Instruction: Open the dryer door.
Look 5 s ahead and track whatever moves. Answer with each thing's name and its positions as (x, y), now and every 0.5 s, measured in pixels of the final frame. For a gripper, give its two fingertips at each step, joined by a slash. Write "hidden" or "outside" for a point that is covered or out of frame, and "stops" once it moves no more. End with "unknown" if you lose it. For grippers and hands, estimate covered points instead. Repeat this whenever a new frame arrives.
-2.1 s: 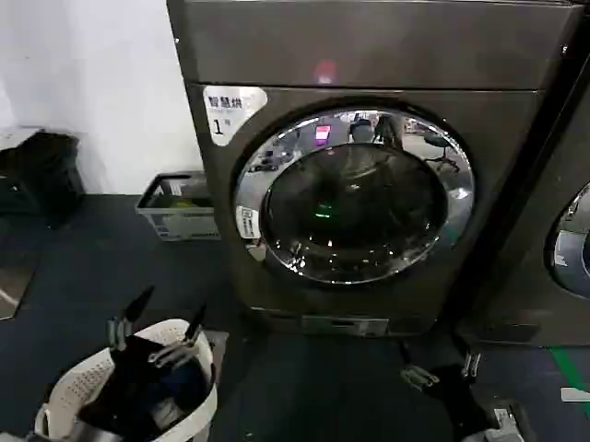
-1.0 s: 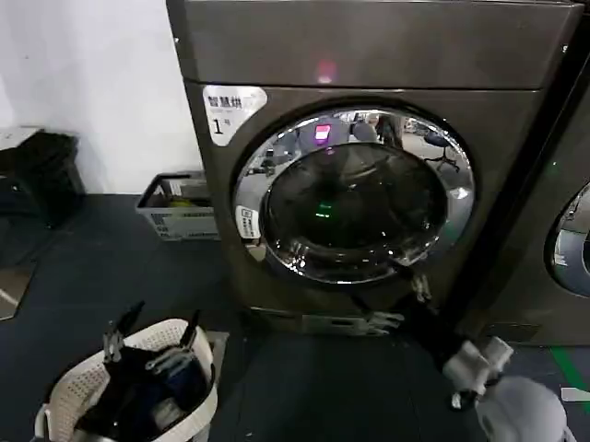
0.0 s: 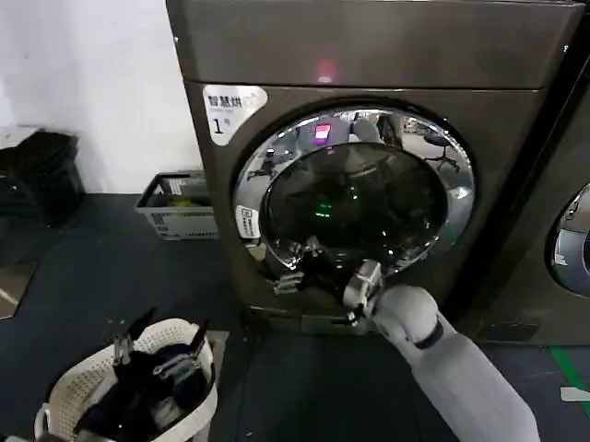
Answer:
round glass dryer door with chrome rim: (354, 196) (354, 196) (353, 198) (352, 201) (351, 207) (352, 223) (356, 237) (362, 246) (366, 252) (370, 256) (379, 270)
left gripper: (155, 308)/(207, 320) (159, 306)/(209, 320) (160, 306)/(209, 320) (158, 307)/(208, 318) (154, 295)/(201, 307) (157, 267)/(198, 279) (177, 245)/(211, 260) (206, 230)/(234, 250) (246, 232)/(272, 253) (291, 240)/(312, 266) (324, 256)/(342, 292)
right gripper: (257, 269)/(291, 235) (249, 262)/(282, 230) (240, 262)/(273, 226) (231, 267)/(264, 223) (230, 285)/(261, 233) (249, 329)/(273, 265) (267, 364)/(284, 295) (281, 388)/(294, 318) (309, 391)/(315, 323) (375, 352)/(381, 292) (463, 311)/(487, 259)

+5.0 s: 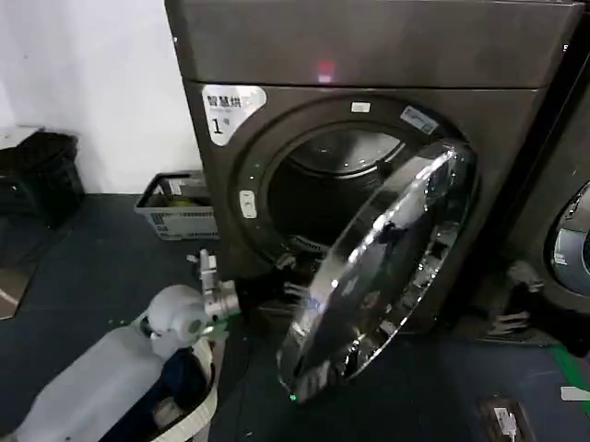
round glass dryer door with chrome rim: (379, 270) (404, 293) (484, 308) (516, 304) (536, 296) (556, 287) (557, 280) stops
left gripper: (324, 256)/(342, 292) (365, 264)/(381, 311) (409, 277)/(431, 325) (450, 281)/(477, 330) (490, 284)/(520, 334) (530, 287)/(564, 337) (508, 277)/(540, 323) (508, 269)/(538, 315) (520, 264)/(556, 313) (534, 260)/(577, 312) (463, 261)/(498, 312)

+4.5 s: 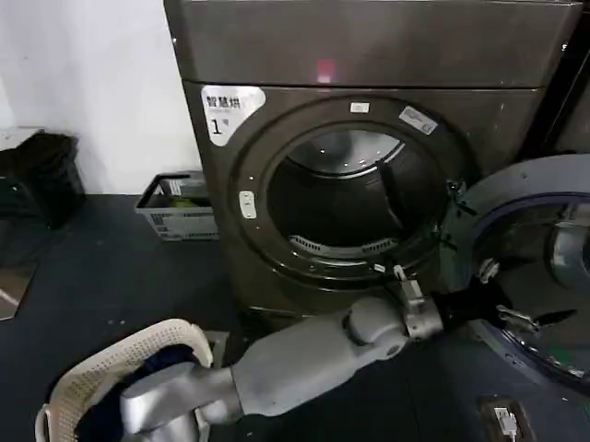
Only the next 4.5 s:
left gripper: (534, 260)/(577, 312) (463, 261)/(498, 312) (392, 262)/(419, 312) (321, 267)/(340, 316) (248, 308)/(259, 357) (185, 345)/(187, 396) (138, 357)/(134, 413) (112, 361)/(104, 420) (108, 362)/(97, 424) (105, 362)/(94, 426)

